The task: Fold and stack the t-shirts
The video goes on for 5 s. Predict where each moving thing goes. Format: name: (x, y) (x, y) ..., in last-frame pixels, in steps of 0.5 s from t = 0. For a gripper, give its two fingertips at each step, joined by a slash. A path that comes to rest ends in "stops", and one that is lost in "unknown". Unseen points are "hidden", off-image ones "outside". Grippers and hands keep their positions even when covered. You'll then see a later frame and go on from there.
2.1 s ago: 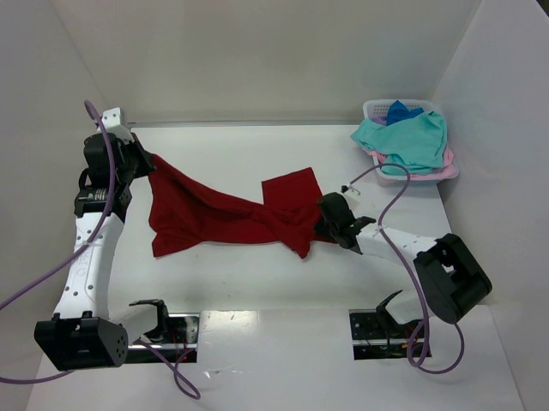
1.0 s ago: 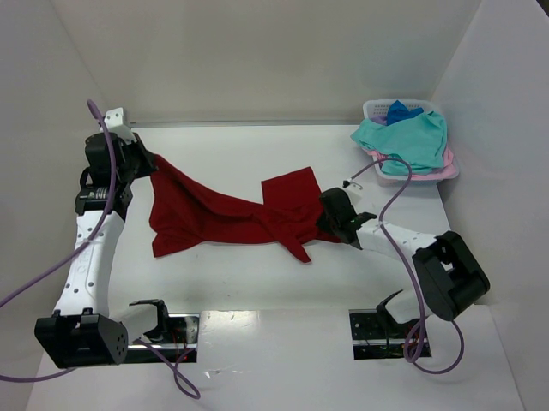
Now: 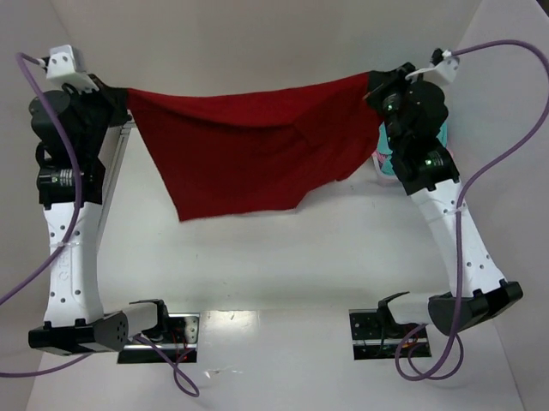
dark red t-shirt: (250, 141) (266, 124) (272, 130) (262, 126) (267, 114) (265, 159) (259, 217) (265, 235) (266, 224) (266, 212) (266, 208)
robot's left gripper: (124, 88)/(124, 88) (78, 45)/(78, 45) (87, 55)/(87, 55) (94, 43)/(94, 43) (89, 40)/(89, 40) (43, 95)/(43, 95) (111, 115)/(111, 115) (147, 158)/(147, 158) (158, 148)/(158, 148) (158, 134)/(158, 134) (163, 136)/(163, 136)
robot's right gripper: (371, 72)/(371, 72) (421, 36)/(421, 36) (442, 48)/(442, 48) (410, 53)/(410, 53) (424, 62)/(424, 62) (479, 107)/(479, 107) (384, 125)/(384, 125) (348, 167)/(348, 167) (333, 155)/(333, 155) (340, 130)/(340, 130) (334, 130)/(334, 130)

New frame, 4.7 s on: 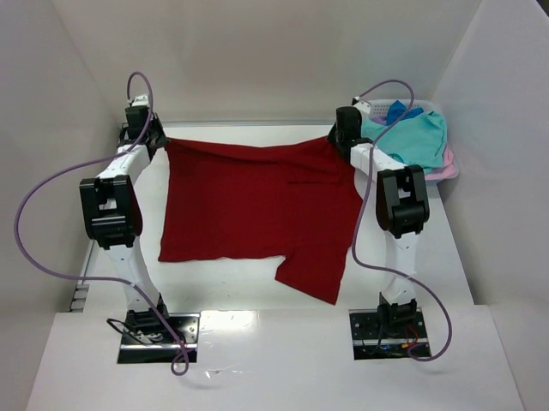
robot's left gripper: (162, 138)/(162, 138) (165, 136)/(165, 136) (169, 138)/(169, 138) (170, 138)/(170, 138) (171, 138)/(171, 138) (171, 138)/(171, 138) (171, 138)/(171, 138) (170, 142)/(170, 142) (168, 139)/(168, 139) (162, 144)/(162, 144) (165, 161)/(165, 161)
robot's right gripper: (335, 134)/(335, 134) (334, 131)/(334, 131) (329, 134)/(342, 140) (322, 153)/(342, 160) (324, 161)/(338, 166) (331, 164)/(331, 164) (333, 134)/(333, 134) (338, 124)/(338, 124) (340, 121)/(340, 121) (337, 142)/(337, 142) (339, 161)/(339, 161)

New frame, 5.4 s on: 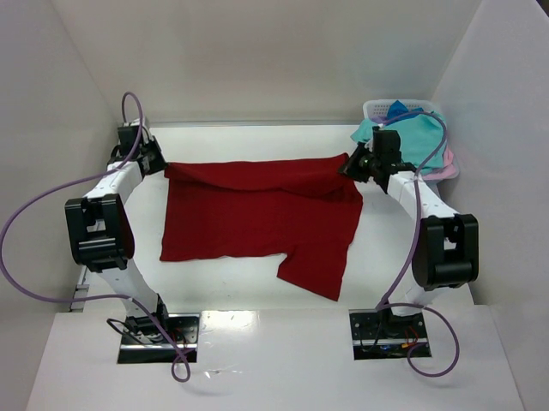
robot's left gripper: (166, 164)/(166, 164) (168, 171)/(168, 171) (165, 174)/(170, 172) (156, 165)/(174, 158) (211, 152)/(228, 151) (258, 170)/(273, 172) (267, 170)/(283, 172) (264, 177)/(281, 177) stops
robot's right gripper: (339, 171)/(339, 171) (340, 181)/(340, 181) (340, 188)/(344, 190) (337, 182)/(351, 191) (334, 172)/(353, 182) (326, 187)/(344, 195) (332, 191)/(350, 200) (328, 195)/(344, 203) (318, 194)/(334, 202) (305, 206)/(320, 213) (311, 204)/(322, 209)

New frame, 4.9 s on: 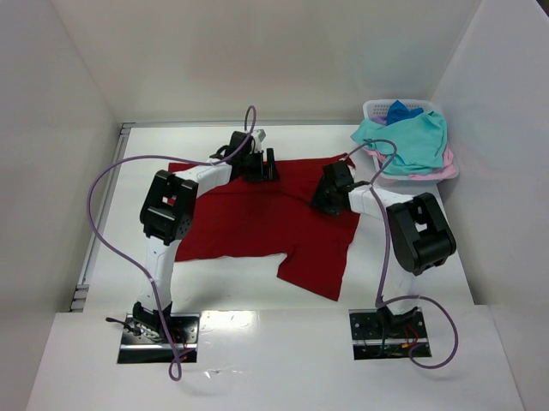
robot's right gripper: (311, 205)/(323, 211) (316, 202)/(316, 202) (314, 193)/(314, 193) (321, 194)/(321, 194) (319, 209)/(330, 215) (332, 195)/(345, 201) (341, 204)/(342, 205) (344, 209)/(344, 209) (342, 180)/(351, 184) (336, 180)/(346, 184) (342, 184)/(342, 184)

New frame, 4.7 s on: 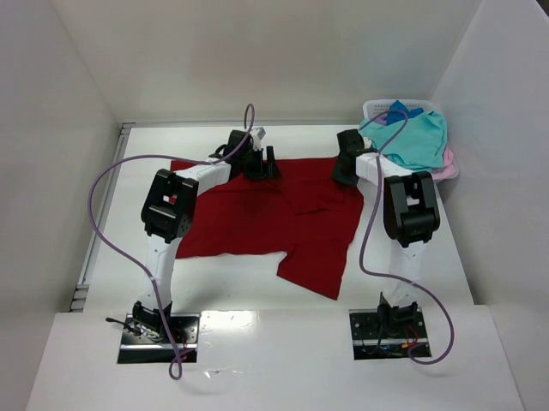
robot's left gripper: (262, 176)/(279, 176) (262, 176)/(279, 175) (262, 176)/(279, 176) (222, 160)/(244, 156) (186, 166)/(208, 160) (187, 178)/(209, 172) (185, 173)/(207, 166) (179, 164)/(200, 157) (178, 161)/(199, 154) (172, 157)/(193, 150) (185, 166)/(185, 166)
robot's right gripper: (337, 180)/(347, 184) (344, 183)/(344, 183) (348, 181)/(351, 182) (330, 144)/(353, 153) (325, 155)/(336, 159) (318, 160)/(330, 163) (316, 161)/(327, 164) (307, 156)/(320, 159) (304, 155)/(317, 158) (305, 156)/(318, 159) (312, 162)/(315, 162)

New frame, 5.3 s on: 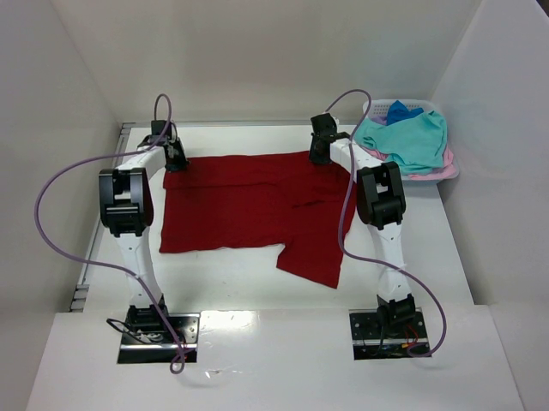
dark red t-shirt: (266, 208) (263, 205) (261, 203) (261, 203) (262, 203) (262, 198) (262, 193) stops
robot's left gripper: (186, 168)/(186, 168) (186, 160)/(186, 160) (187, 157)/(187, 157) (188, 158)/(188, 158) (188, 158)/(188, 158) (187, 157)/(187, 157) (187, 150)/(187, 150) (169, 146)/(187, 142) (160, 184)/(185, 175) (161, 209)/(182, 193) (150, 217)/(167, 197)
robot's right gripper: (315, 162)/(316, 162) (312, 152)/(314, 152) (310, 147)/(311, 148) (320, 155)/(320, 155) (322, 166)/(322, 166) (316, 156)/(316, 156) (315, 150)/(315, 150) (308, 139)/(329, 144) (328, 161)/(354, 172) (333, 209)/(356, 224) (328, 218)/(349, 232)

